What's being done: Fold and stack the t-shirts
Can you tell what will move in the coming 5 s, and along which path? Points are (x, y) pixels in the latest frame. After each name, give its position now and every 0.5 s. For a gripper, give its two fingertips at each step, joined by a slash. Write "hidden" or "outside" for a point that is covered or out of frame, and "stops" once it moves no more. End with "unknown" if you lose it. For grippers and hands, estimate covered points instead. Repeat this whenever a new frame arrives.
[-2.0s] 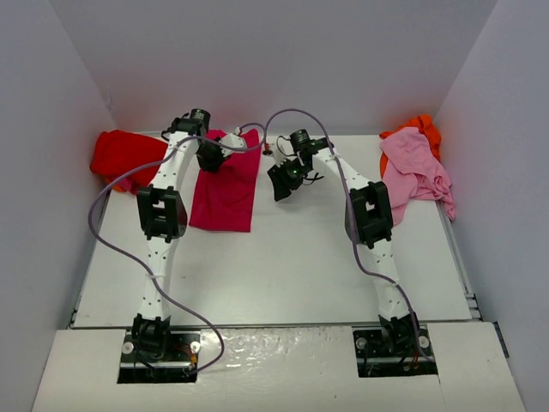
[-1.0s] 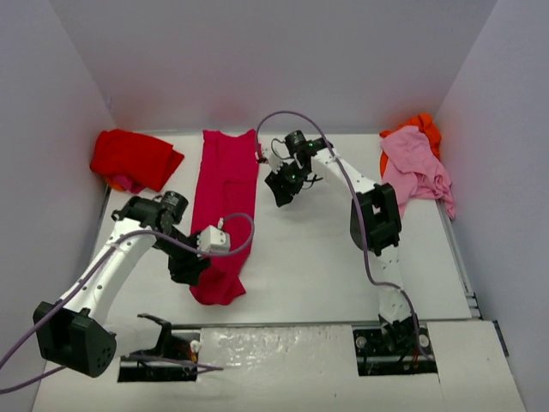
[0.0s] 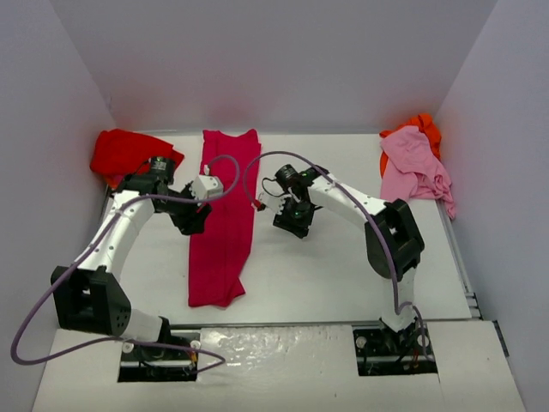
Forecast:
crimson t-shirt: (224, 218) (224, 218) (224, 218) (224, 218) (224, 218) (230, 224) (235, 239) (241, 245) stops
left gripper: (186, 234)/(204, 222) (221, 278)/(230, 264) (233, 290)/(238, 277) (237, 290)/(240, 281) (241, 290)/(242, 285) (245, 299)/(245, 294) (251, 321)/(252, 317) (270, 326)/(271, 322) (275, 326)/(276, 322) stops
right gripper: (299, 238)/(306, 233) (352, 207)/(358, 202) (371, 198)/(377, 194) (379, 197)/(385, 194) (387, 197)/(393, 194) (387, 197)/(393, 194) (383, 197)/(389, 194) (339, 178)/(348, 177) (293, 223)/(300, 219) (279, 236)/(285, 231) (267, 251)/(272, 247)

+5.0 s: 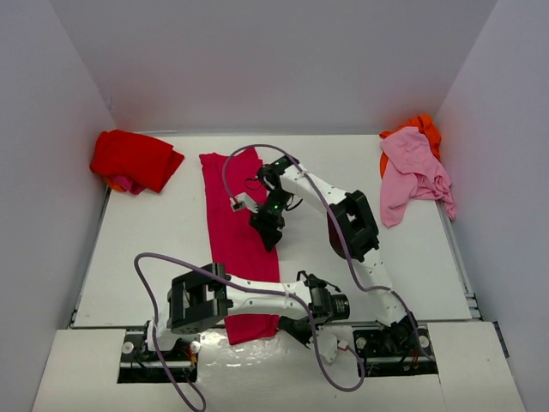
crimson t-shirt: (242, 246) (242, 246) (243, 238) (248, 230) (252, 220) (252, 220) (253, 219) (253, 218) (252, 218) (250, 233) (250, 233)
left gripper: (278, 327)/(279, 323) (278, 327)/(279, 323) (282, 328)/(283, 324) (312, 308)/(313, 304) (275, 248)/(284, 241) (240, 213)/(251, 206) (225, 202)/(233, 197) (211, 192)/(215, 191) (214, 185)/(219, 183) (226, 181)/(230, 180) (215, 178)/(226, 175)
right gripper: (268, 251)/(273, 246) (262, 258)/(266, 255) (265, 241)/(269, 239) (266, 237)/(270, 234) (286, 198)/(291, 195) (331, 214)/(335, 210) (332, 237)/(336, 234) (329, 262)/(334, 258) (316, 288)/(320, 286) (291, 305)/(294, 302) (284, 272)/(289, 270)

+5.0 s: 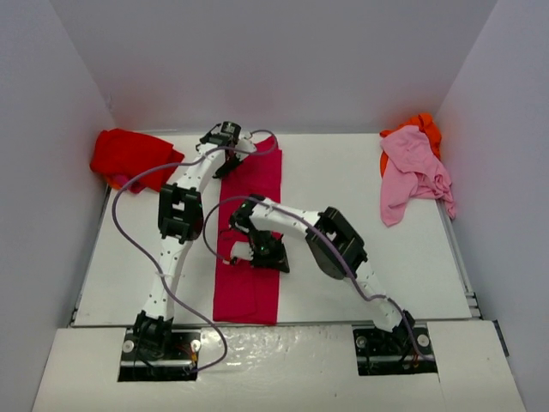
crimson t-shirt: (250, 233) (250, 233) (250, 233) (250, 233) (250, 231) (250, 225) (251, 218) (251, 213) stops
left gripper: (215, 178)/(226, 175) (200, 161)/(220, 142) (200, 194)/(220, 180) (199, 226)/(219, 218) (201, 247)/(220, 243) (214, 256)/(233, 253) (226, 265)/(246, 264) (238, 277)/(256, 274) (254, 300)/(260, 288) (256, 307)/(262, 294) (258, 314)/(263, 299)
right gripper: (284, 272)/(289, 270) (305, 215)/(313, 213) (286, 227)/(293, 224) (267, 239)/(273, 235) (256, 243)/(263, 240) (264, 218)/(277, 221) (272, 193)/(291, 203) (285, 173)/(308, 188) (320, 165)/(343, 186) stops

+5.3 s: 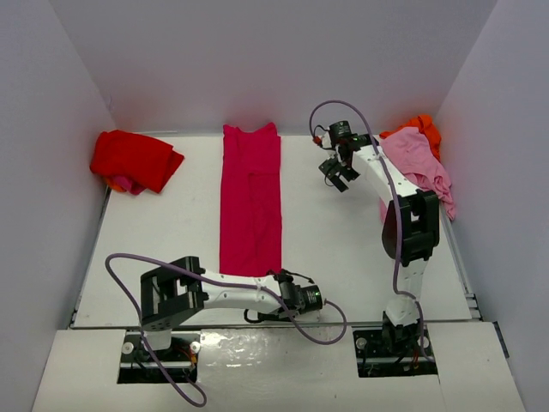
crimson t-shirt: (251, 213) (251, 213) (251, 213) (251, 213) (251, 213) (251, 215) (251, 222) (253, 224) (254, 215) (254, 205) (254, 204)
left gripper: (259, 318)/(264, 302) (260, 315)/(265, 300) (267, 323)/(268, 296) (268, 319)/(270, 299) (267, 317)/(269, 299) (264, 317)/(266, 301) (258, 317)/(259, 308) (258, 307)/(259, 301) (261, 266)/(262, 261) (260, 231)/(263, 224) (259, 224)/(265, 212)
right gripper: (321, 169)/(343, 191) (307, 174)/(331, 195) (309, 175)/(332, 196) (308, 175)/(332, 196) (306, 177)/(330, 197) (304, 178)/(328, 199) (301, 180)/(325, 200) (299, 182)/(324, 201) (299, 182)/(324, 202) (301, 181)/(326, 201) (306, 180)/(329, 199)

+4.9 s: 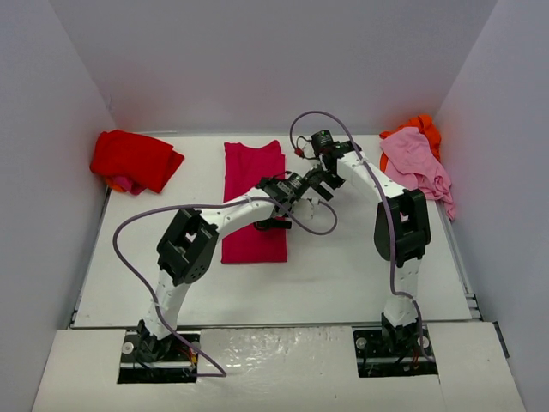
crimson t-shirt: (254, 204) (254, 204) (254, 204) (254, 204) (254, 204) (257, 218) (263, 233) (261, 221) (260, 215) stops
left gripper: (259, 227)/(265, 215) (257, 204)/(266, 193) (244, 268)/(255, 256) (243, 279)/(252, 261) (254, 271)/(257, 262) (256, 280)/(258, 275) (260, 279)/(261, 274) (257, 234)/(259, 230) (252, 195)/(256, 194) (251, 188)/(262, 185) (232, 184)/(254, 169)
right gripper: (305, 179)/(329, 199) (306, 180)/(329, 200) (312, 176)/(336, 198) (320, 171)/(343, 193) (318, 172)/(342, 194) (317, 172)/(340, 195) stops

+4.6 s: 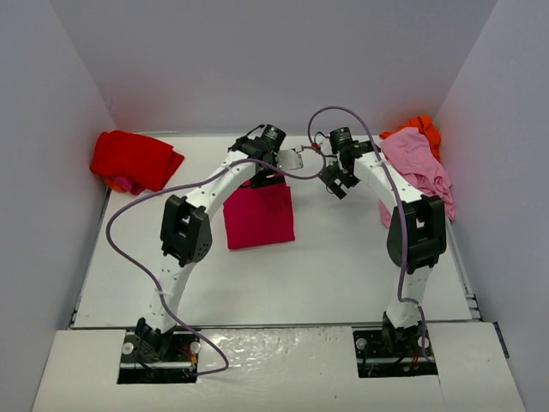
left gripper: (251, 186)/(264, 183) (227, 185)/(252, 166) (233, 208)/(253, 189) (233, 207)/(239, 202) (233, 203)/(239, 199) (238, 201)/(244, 198) (240, 192)/(249, 181) (232, 175)/(250, 147) (222, 186)/(240, 175) (212, 198)/(232, 203) (217, 205)/(238, 208)
right gripper: (319, 176)/(341, 198) (315, 176)/(338, 199) (321, 180)/(343, 203) (328, 180)/(350, 204) (327, 180)/(349, 204) (326, 180)/(348, 204) (326, 181)/(348, 205) (327, 180)/(349, 204) stops

